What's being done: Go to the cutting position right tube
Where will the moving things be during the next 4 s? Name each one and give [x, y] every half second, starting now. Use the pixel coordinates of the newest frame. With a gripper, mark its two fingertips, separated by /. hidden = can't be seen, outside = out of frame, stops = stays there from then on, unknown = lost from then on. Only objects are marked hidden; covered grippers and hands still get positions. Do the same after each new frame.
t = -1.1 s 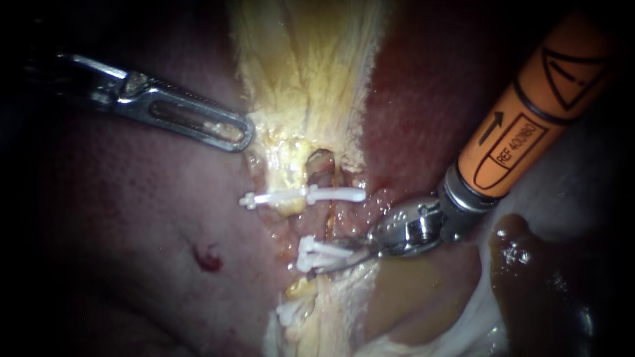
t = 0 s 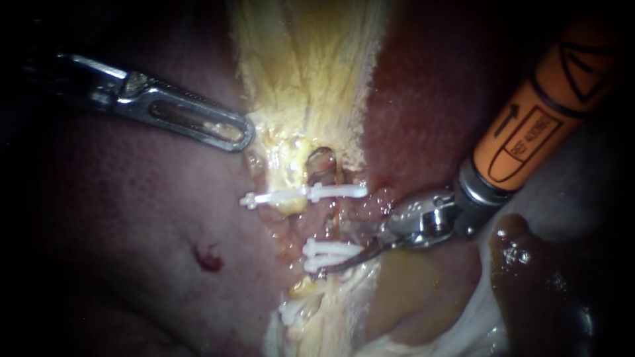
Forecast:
thin tube with white clips: [336, 225] [336, 225] [336, 225] [336, 225] [334, 225] [330, 226] [326, 229] [323, 230] [321, 231]
right gripper: [330, 226]/[311, 277] [331, 204]/[327, 251] [318, 203]/[321, 249] [310, 209]/[321, 255] [298, 218]/[313, 266] [284, 223]/[300, 269] [272, 229]/[292, 278] [262, 230]/[280, 280] [256, 230]/[273, 282]

